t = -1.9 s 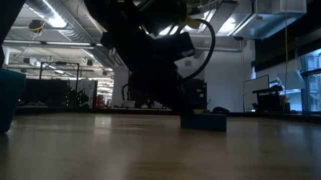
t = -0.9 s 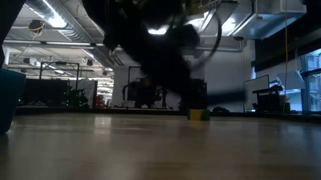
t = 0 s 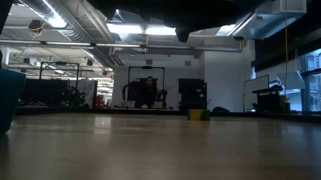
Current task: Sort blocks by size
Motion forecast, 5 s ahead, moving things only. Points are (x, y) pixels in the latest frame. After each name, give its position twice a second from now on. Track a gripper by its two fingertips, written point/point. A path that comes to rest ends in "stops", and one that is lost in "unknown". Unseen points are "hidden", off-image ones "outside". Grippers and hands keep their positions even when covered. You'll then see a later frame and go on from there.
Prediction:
robot's left gripper: (237, 20)/(239, 17) (241, 9)/(243, 5) (241, 11)/(243, 4) (239, 17)/(242, 7) (237, 21)/(240, 12) (209, 8)/outside (186, 33)/(187, 26) (173, 33)/(173, 26) (160, 46)/(160, 42) (157, 52)/(157, 48) (157, 52)/(157, 48)
robot's right gripper: outside outside outside outside outside outside (263, 56)/(255, 56) (209, 62)/(207, 61) (201, 91)/(200, 89) (199, 97)/(198, 95) (197, 97)/(194, 96)

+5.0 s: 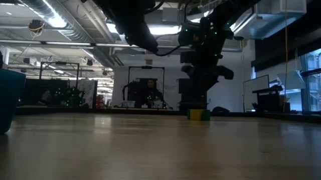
yellow arch block: (199, 115) (199, 115) (199, 115) (199, 115) (199, 115) (200, 115) (200, 114) (190, 96) (136, 51) (66, 11) (3, 29)
robot's left gripper: (157, 52)/(157, 48) (157, 52)/(157, 48) (157, 52)/(156, 48) (157, 52)/(156, 49) (155, 53)/(155, 50) (155, 53)/(155, 50) (154, 50)/(153, 46) (131, 24)/(129, 17) (99, 37)/(99, 31) (92, 55)/(91, 49) (100, 45)/(99, 38)
robot's right gripper: (197, 97)/(194, 96) (186, 93)/(184, 91) (198, 98)/(189, 94) (202, 105)/(191, 102) (200, 109)/(188, 105) (202, 118)/(190, 114) (199, 117)/(192, 115) (189, 101)/(181, 98) (125, 39)/(119, 36) outside outside

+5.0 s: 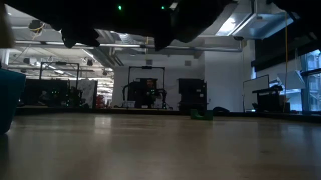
yellow arch block: (3, 29) hidden (2, 67) stops
robot's left gripper: (100, 45)/(99, 38) (100, 45)/(99, 38) (92, 27)/(89, 19) (80, 8)/outside (71, 14)/(65, 8) (76, 31)/(71, 26) (83, 43)/(81, 39) stops
robot's right gripper: outside outside outside (148, 15)/(146, 19) (184, 48)/(184, 50) (183, 60)/(185, 61) (187, 76)/(191, 76) (184, 75)/(189, 76) (183, 91)/(190, 92) (187, 106)/(194, 103) (190, 108)/(197, 106)

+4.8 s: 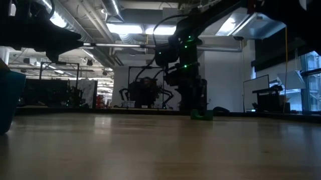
green arch block: (202, 114) (202, 115) (203, 115) (204, 115) (204, 115) (203, 114) (132, 76) (61, 39) hidden hidden hidden
robot's right gripper: (190, 108)/(197, 105) (190, 109)/(197, 106) (192, 113)/(198, 110) (192, 116)/(195, 116) (191, 117)/(195, 116) (189, 116)/(193, 117) (123, 72)/(128, 83) (54, 13)/(60, 28) outside outside outside

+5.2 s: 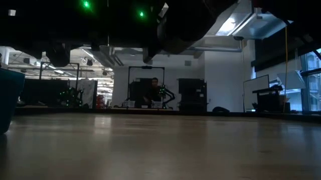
robot's left gripper: (84, 44)/(82, 39) (84, 44)/(82, 39) (84, 44)/(82, 39) (84, 44)/(82, 39) (84, 44)/(82, 39) (84, 44)/(82, 39) (84, 44)/(82, 39) (84, 43)/(82, 40) (85, 49)/(85, 46) stops
robot's right gripper: outside outside outside/(52, 18) (155, 15)/(156, 25) (215, 48)/(218, 52) (246, 51)/(244, 59) (262, 48)/(258, 57) (264, 58)/(260, 64) (266, 66)/(262, 71) (273, 40)/(261, 50) (283, 8)/(264, 24)

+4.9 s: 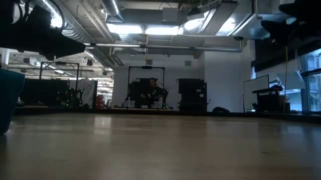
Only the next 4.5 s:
robot's left gripper: (85, 50)/(86, 48) (85, 50)/(86, 48) (86, 47)/(85, 44) (81, 40)/(76, 35) (87, 44)/(83, 42) (89, 48)/(87, 45) stops
robot's right gripper: (285, 5)/(266, 21) (277, 27)/(260, 40) (273, 39)/(258, 50) stops

